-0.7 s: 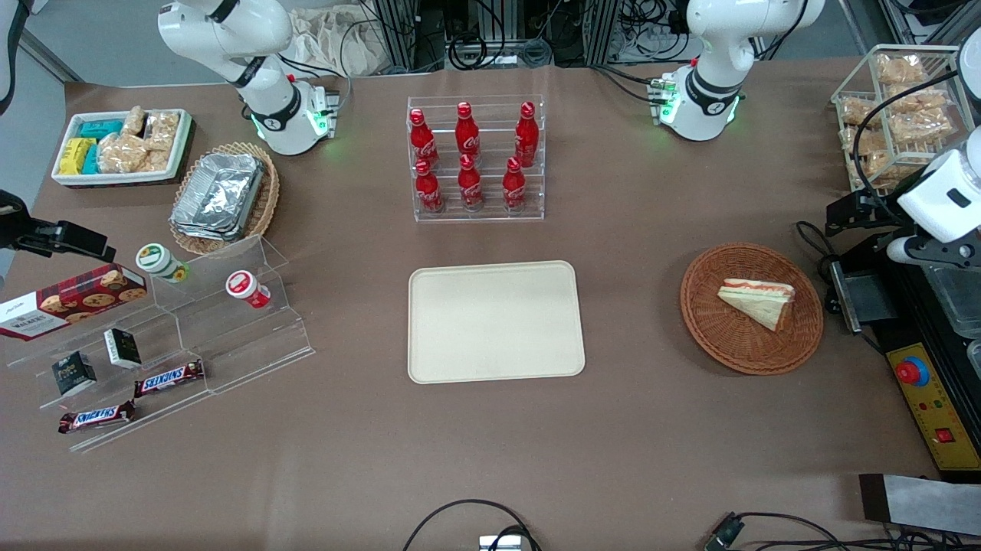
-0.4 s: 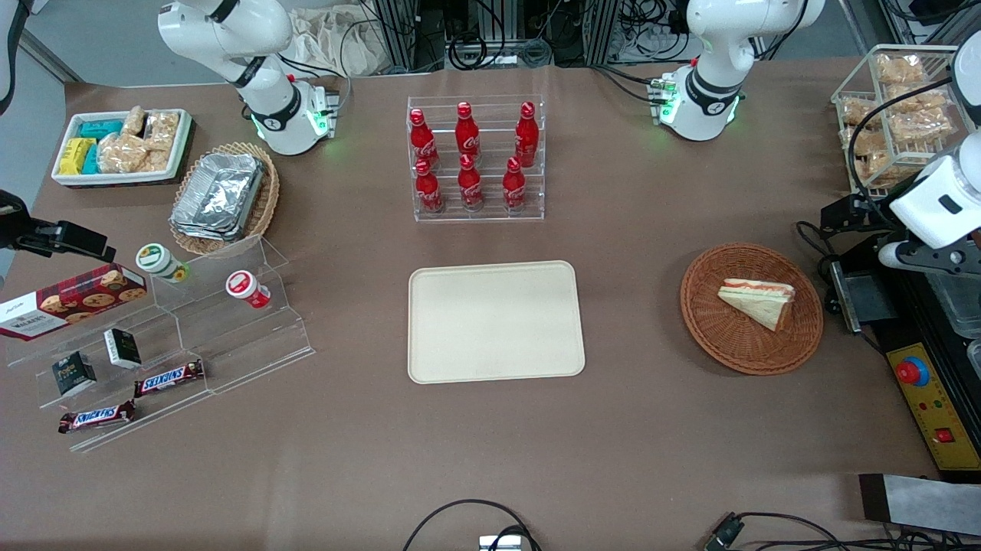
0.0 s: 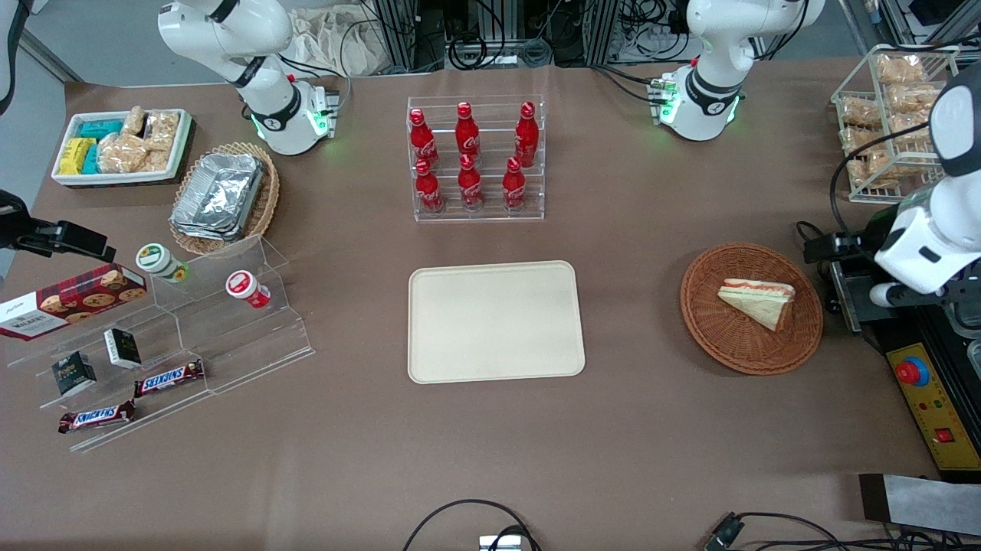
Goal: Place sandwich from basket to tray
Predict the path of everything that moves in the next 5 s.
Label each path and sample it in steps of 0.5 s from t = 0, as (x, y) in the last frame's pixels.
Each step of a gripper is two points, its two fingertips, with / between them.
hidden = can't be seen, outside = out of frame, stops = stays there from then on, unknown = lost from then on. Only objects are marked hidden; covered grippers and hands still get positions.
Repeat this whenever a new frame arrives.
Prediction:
triangular wrapped sandwich: (759, 302) (759, 302) (759, 302) (757, 302) (748, 301) (708, 293) (668, 284) (593, 301) hidden hidden hidden
gripper: (808, 256)/(865, 252) (776, 294)/(817, 273) (770, 303)/(801, 279) (757, 312)/(781, 287) (765, 311)/(777, 301) (806, 284)/(817, 279) (686, 282)/(699, 282) (581, 311)/(592, 311) (557, 319)/(566, 318) (543, 321)/(569, 318) (552, 337)/(597, 329)

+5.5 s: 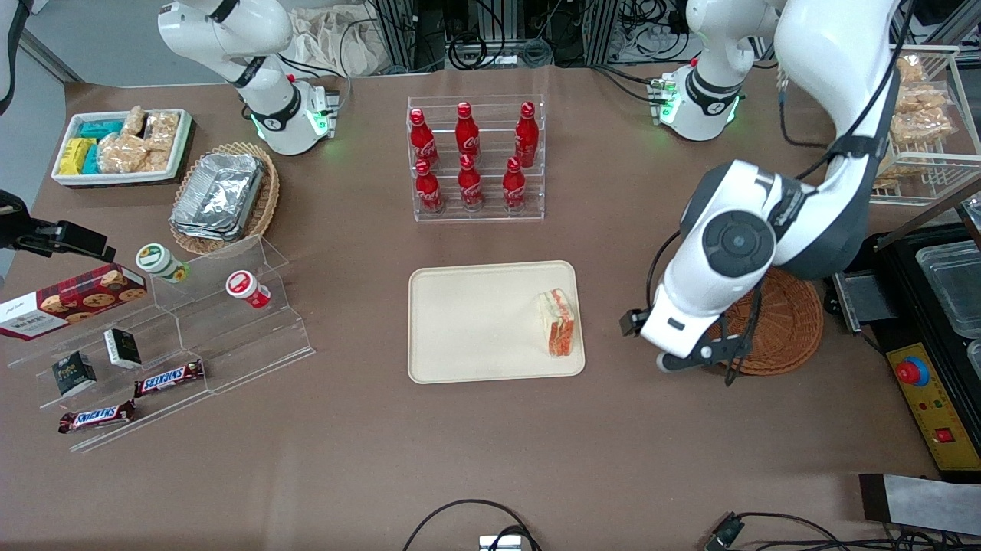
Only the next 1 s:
gripper: (637, 330)/(687, 319) (697, 280)/(750, 275) (775, 245)/(834, 248)

